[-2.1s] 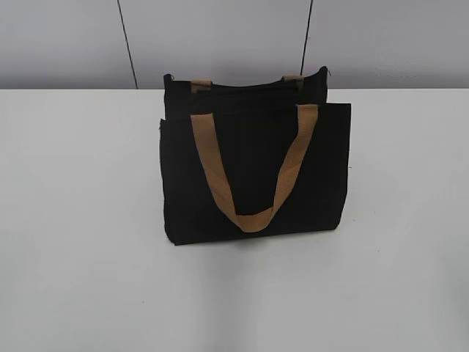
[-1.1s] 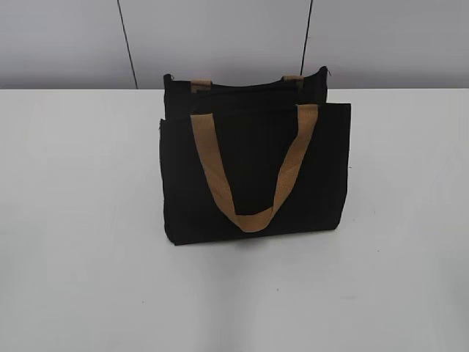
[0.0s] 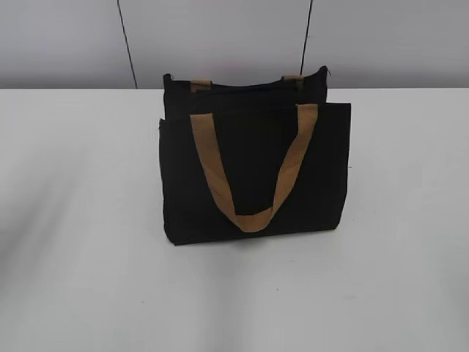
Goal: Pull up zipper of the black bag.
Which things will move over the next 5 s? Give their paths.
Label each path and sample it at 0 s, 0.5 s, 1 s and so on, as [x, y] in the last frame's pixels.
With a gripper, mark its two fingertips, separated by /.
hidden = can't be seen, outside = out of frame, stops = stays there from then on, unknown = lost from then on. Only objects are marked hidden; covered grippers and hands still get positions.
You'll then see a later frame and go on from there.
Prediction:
metal zipper pull with ring: hidden hidden hidden hidden hidden hidden hidden hidden hidden [150, 120] [156, 105]
robot's left gripper: outside [44, 107]/[64, 110] [112, 148]/[127, 153] [140, 174]/[157, 183] [154, 169]/[173, 183] [164, 178]/[179, 191] [164, 170]/[179, 181] [172, 170]/[184, 180] [176, 175]/[177, 176] [158, 151]/[158, 151] [121, 91]/[121, 91]

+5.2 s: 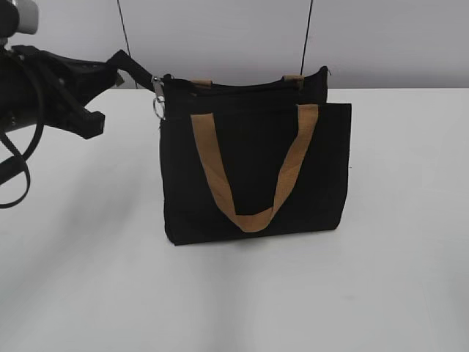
metal zipper pull with ring: [158, 99] [163, 98] [167, 97] [169, 96] [171, 96] [176, 95] [178, 90] [176, 90] [175, 90] [174, 92] [173, 95]
robot's left gripper: [111, 75]/[111, 75] [120, 67]/[120, 67] [126, 59]/[126, 59] [127, 54]/[127, 54] [133, 65]/[133, 65] [137, 51]/[137, 51] [136, 49]/[136, 49] [137, 45]/[137, 45] [137, 45]/[137, 45] [137, 45]/[137, 45] [133, 72]/[133, 72]
robot's right gripper: outside outside outside [335, 191]/[346, 173] [260, 113]/[274, 99] [173, 120]/[187, 102] [177, 124]/[192, 107] [171, 117]/[189, 103] [172, 109]/[182, 103] [176, 108]/[179, 106] [178, 108]/[178, 108]

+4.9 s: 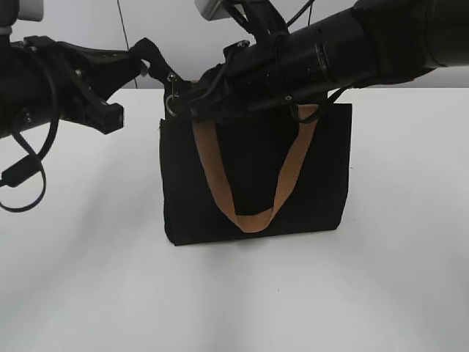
metal zipper pull with ring: [173, 95] [172, 97] [171, 105] [179, 104] [203, 99] [243, 94] [291, 90] [310, 92] [307, 96] [303, 95] [303, 95]
robot's left gripper: [134, 66]/[134, 66] [129, 87]/[129, 87] [105, 116]/[105, 116] [102, 120]/[102, 120] [101, 122]/[101, 122] [100, 122]/[100, 122] [100, 123]/[100, 123] [100, 122]/[100, 122] [85, 123]/[102, 128] [57, 139]/[90, 141] [5, 144]/[41, 145]
robot's right gripper: [178, 108]/[178, 108] [178, 99]/[178, 99] [184, 109]/[184, 109] [192, 110]/[192, 110] [227, 101]/[227, 101] [264, 87]/[264, 87] [308, 98]/[308, 98] [339, 84]/[339, 84] [331, 90]/[348, 86] [328, 95]/[349, 88] [357, 118]/[380, 105]

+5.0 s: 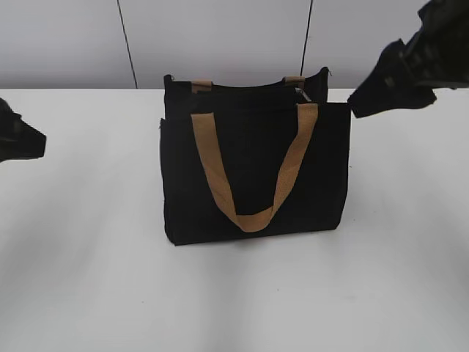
robot's left gripper: [10, 146]/[46, 148] outside outside outside outside outside stops
robot's right gripper: [352, 111]/[375, 98] [417, 176]/[445, 157] outside outside outside stops

